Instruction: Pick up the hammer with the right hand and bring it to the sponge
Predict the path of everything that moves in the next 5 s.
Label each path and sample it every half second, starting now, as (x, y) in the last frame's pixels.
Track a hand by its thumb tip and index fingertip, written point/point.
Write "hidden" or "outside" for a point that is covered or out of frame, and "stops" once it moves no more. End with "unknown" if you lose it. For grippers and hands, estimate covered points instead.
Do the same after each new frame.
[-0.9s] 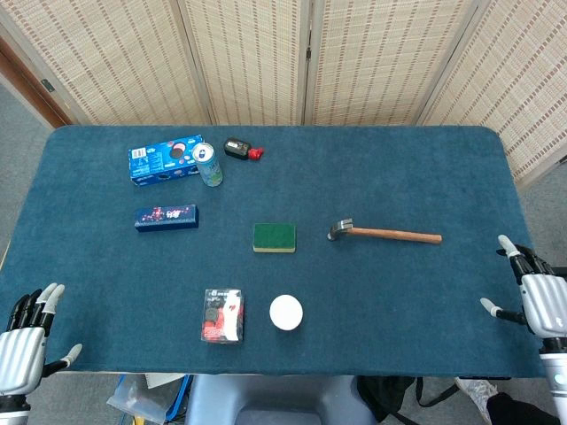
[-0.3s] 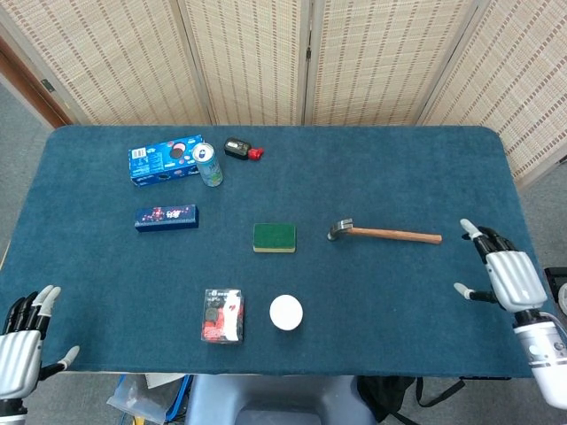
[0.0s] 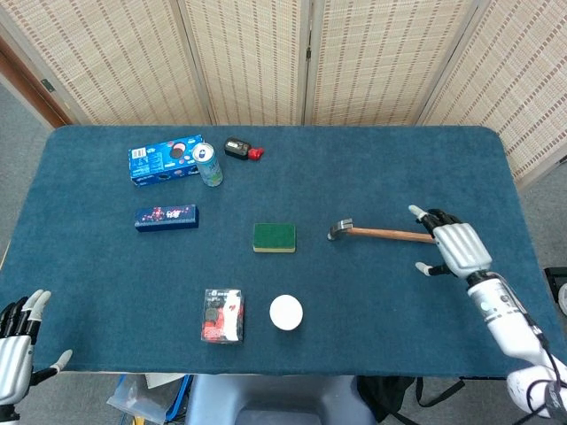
hammer with wooden handle: (383, 233) (383, 233) (383, 233) (383, 233) (383, 233) (383, 233) (386, 233) (391, 232) (378, 229) (359, 230) (343, 231)
left robot hand: (70, 352)/(49, 292) (63, 355)/(39, 297) (60, 357)/(36, 298) (60, 357)/(36, 298) (59, 357)/(35, 299) (59, 357)/(34, 300) (58, 358)/(33, 301) (59, 359)/(35, 301) (54, 361)/(27, 304) (51, 362)/(24, 305) (48, 364)/(21, 307)
right robot hand: (417, 265)/(411, 207) (378, 248)/(369, 204) (361, 243)/(353, 214) (357, 240)/(351, 217) (356, 238)/(350, 220) (355, 236)/(348, 221) (355, 236)/(347, 221) (355, 235)/(346, 220) (341, 231)/(333, 217) (322, 232)/(314, 217) (307, 234)/(301, 220)

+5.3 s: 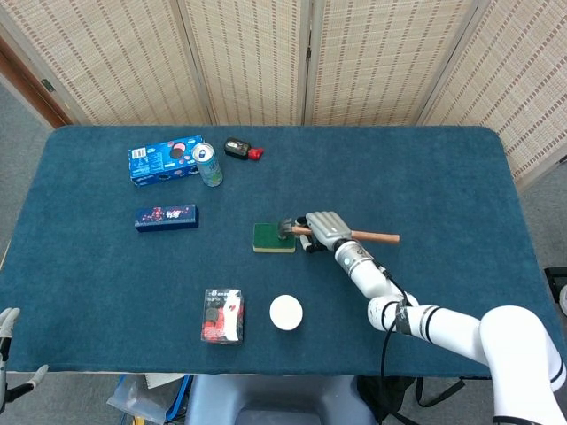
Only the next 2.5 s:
hammer with wooden handle: (337, 233) (340, 231) (339, 236) (341, 236) (358, 231) (374, 223)
right robot hand: (302, 236)/(297, 222) (304, 233)/(297, 219) (303, 237)/(297, 223) (305, 238)/(299, 224) (322, 229)/(315, 216) (343, 228)/(337, 212)

